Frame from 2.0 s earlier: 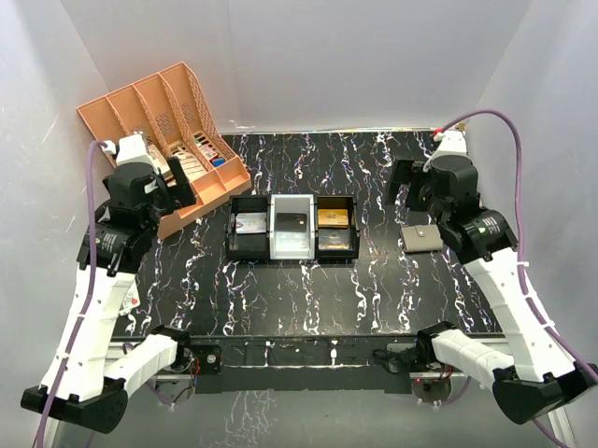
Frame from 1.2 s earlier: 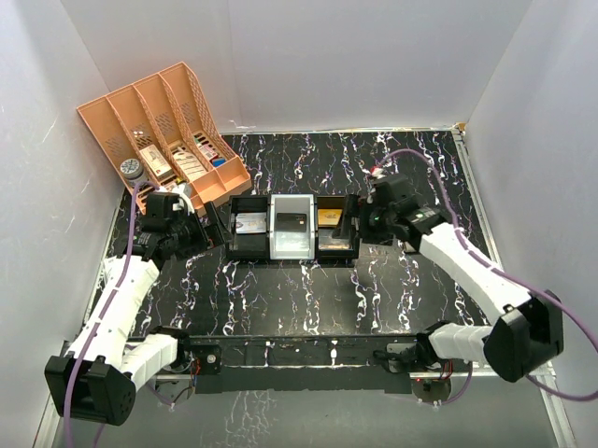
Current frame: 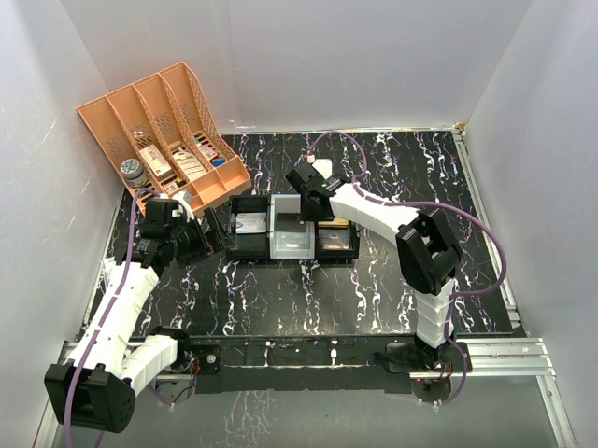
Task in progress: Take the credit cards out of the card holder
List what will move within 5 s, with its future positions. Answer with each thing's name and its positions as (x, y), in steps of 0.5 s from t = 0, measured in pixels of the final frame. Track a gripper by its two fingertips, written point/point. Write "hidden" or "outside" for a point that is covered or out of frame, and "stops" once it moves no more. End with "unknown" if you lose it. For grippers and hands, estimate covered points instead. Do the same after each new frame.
grey card holder: hidden (421, 238) (421, 238) (421, 238) (421, 238) (420, 241) (413, 258) (406, 266) (404, 268) (383, 276) (343, 286)
black and white three-compartment tray: (292, 228) (310, 216) (318, 211) stops
robot's left gripper: (205, 256)/(234, 243) (205, 258)/(233, 245) (204, 257)/(233, 244) (190, 253)/(220, 237) (191, 252)/(220, 237) (192, 253)/(221, 238) (195, 252)/(224, 238) (202, 254)/(230, 239) (203, 253)/(230, 239) (207, 254)/(234, 241) (216, 258)/(241, 244)
robot's right gripper: (311, 217)/(322, 218) (332, 206)/(339, 207) (330, 199)/(350, 202) (395, 174)/(427, 190) (437, 205)/(465, 228) (423, 223)/(451, 241) (414, 250)/(436, 269) (402, 264)/(419, 283) (410, 234)/(429, 249) (387, 268)/(404, 282) (337, 292)/(354, 301)

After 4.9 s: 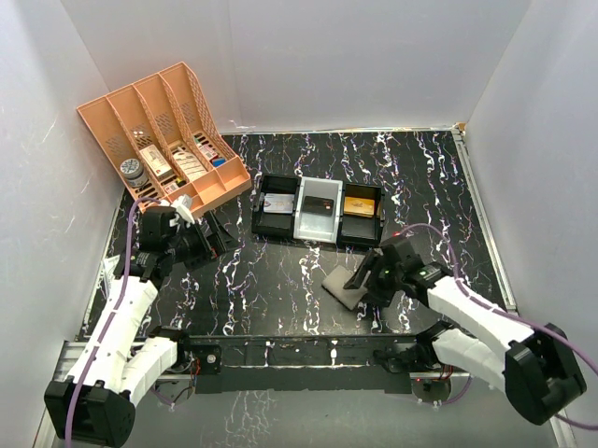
grey card holder: (345, 287) (335, 285) (321, 287) (304, 292) (297, 294) (297, 294) (297, 294) (297, 293) (294, 292) (292, 291) (299, 289)
robot's left gripper: (215, 257)/(240, 244) (217, 260)/(242, 247) (215, 263)/(241, 250) (222, 268)/(244, 255) (236, 272)/(256, 260) (243, 275)/(260, 264) (241, 277)/(258, 266) (248, 282)/(265, 272) (261, 292)/(278, 285) (265, 300)/(284, 296) (264, 300)/(283, 296)
robot's right gripper: (346, 287)/(362, 298) (305, 272)/(328, 272) (332, 282)/(358, 281) (299, 292)/(320, 291) (299, 282)/(328, 279) (288, 283)/(309, 282) (291, 293)/(307, 291) (298, 292)/(306, 291) (299, 291)/(305, 291) (293, 290)/(297, 290) (314, 285)/(318, 285)

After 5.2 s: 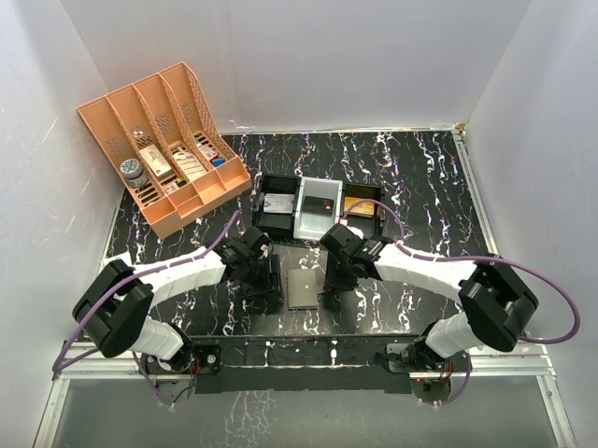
grey card holder: (303, 288) (303, 288) (305, 288) (296, 280) (284, 279) (281, 283) (284, 284) stops
robot's left gripper: (263, 299)/(282, 296) (265, 297)/(284, 294) (260, 289)/(283, 286) (241, 270)/(272, 259) (238, 271)/(267, 259) (241, 272)/(270, 261) (263, 277)/(288, 271) (270, 283)/(292, 277) (269, 285)/(290, 279) (282, 283)/(300, 278) (293, 287)/(308, 283)
robot's right gripper: (325, 287)/(332, 289) (318, 288)/(328, 290) (324, 288)/(327, 288) (316, 276)/(319, 276) (286, 273)/(288, 273) (308, 280)/(311, 280) (318, 281)/(320, 282) stops

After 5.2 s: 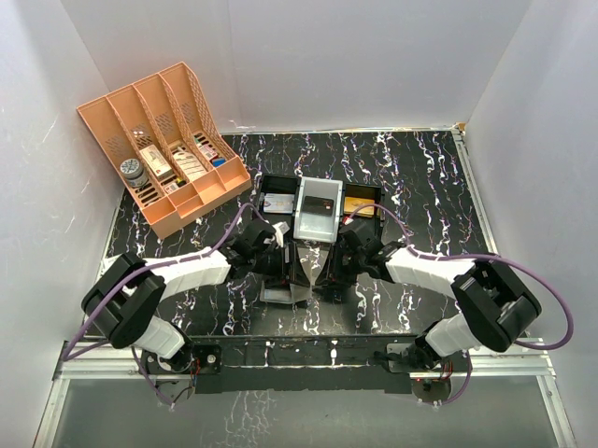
grey card holder: (286, 284) (290, 285) (294, 285) (293, 286) (295, 287) stops
robot's left gripper: (293, 288)/(309, 284) (298, 287)/(315, 283) (300, 287)/(319, 284) (300, 290)/(318, 288) (310, 283)/(321, 282) (309, 292)/(316, 291) (308, 296)/(314, 295) (308, 297)/(315, 296) (294, 290)/(310, 289) (273, 279)/(291, 277) (256, 283)/(274, 278)
robot's right gripper: (316, 282)/(323, 284) (322, 279)/(336, 283) (314, 259)/(321, 261) (306, 264)/(311, 266) (313, 279)/(318, 281) (316, 276)/(322, 278) (309, 265)/(315, 267) (304, 267)/(309, 269) (312, 283)/(318, 285) (304, 281)/(314, 284) (286, 277)/(304, 280)

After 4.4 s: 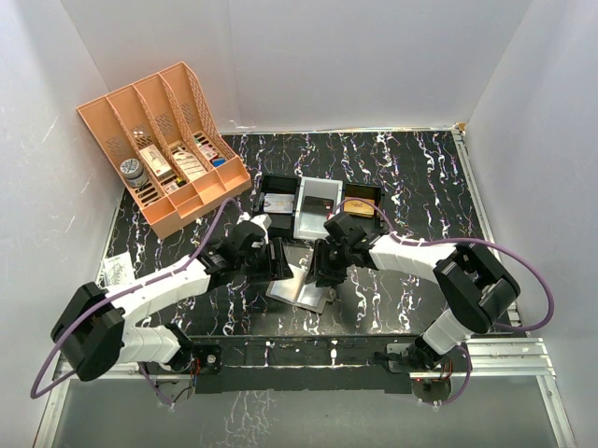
robot's left gripper: (274, 277)/(292, 275) (261, 283)/(277, 279) (235, 280)/(259, 270) (235, 281)/(260, 272) (238, 282)/(263, 272) (240, 283)/(263, 274) (252, 281)/(273, 274) (278, 291)/(297, 288) (280, 289)/(300, 285) (292, 289)/(306, 286) (300, 297)/(314, 295)
robot's right gripper: (306, 282)/(316, 284) (288, 277)/(305, 281) (275, 278)/(300, 278) (274, 279)/(298, 279) (275, 279)/(297, 279) (279, 279)/(297, 279) (283, 278)/(296, 280) (285, 277)/(295, 281) (285, 278)/(294, 281) (283, 274)/(297, 280) (305, 257)/(318, 263)

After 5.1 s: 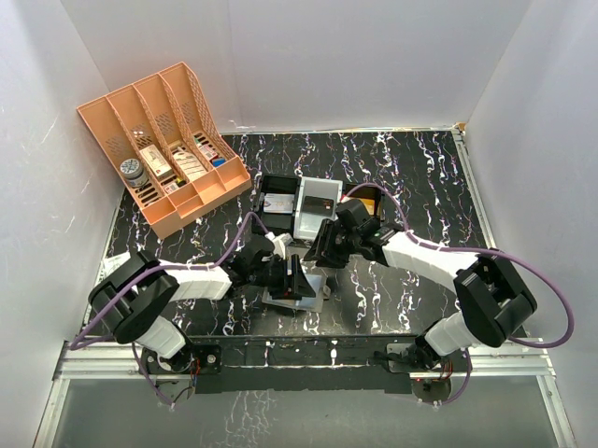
robot's left gripper: (302, 297)/(315, 294) (289, 284)/(305, 283) (266, 286)/(283, 284) (268, 285)/(283, 283) (238, 279)/(261, 269) (233, 282)/(256, 272) (242, 281)/(265, 271) (242, 281)/(264, 272) (239, 282)/(261, 271) (249, 279)/(269, 271) (264, 278)/(275, 274)
robot's right gripper: (305, 258)/(316, 263) (285, 273)/(293, 276) (296, 288)/(304, 292) (295, 285)/(304, 289) (275, 277)/(297, 279) (278, 281)/(300, 281) (281, 281)/(297, 282) (274, 280)/(297, 282) stops

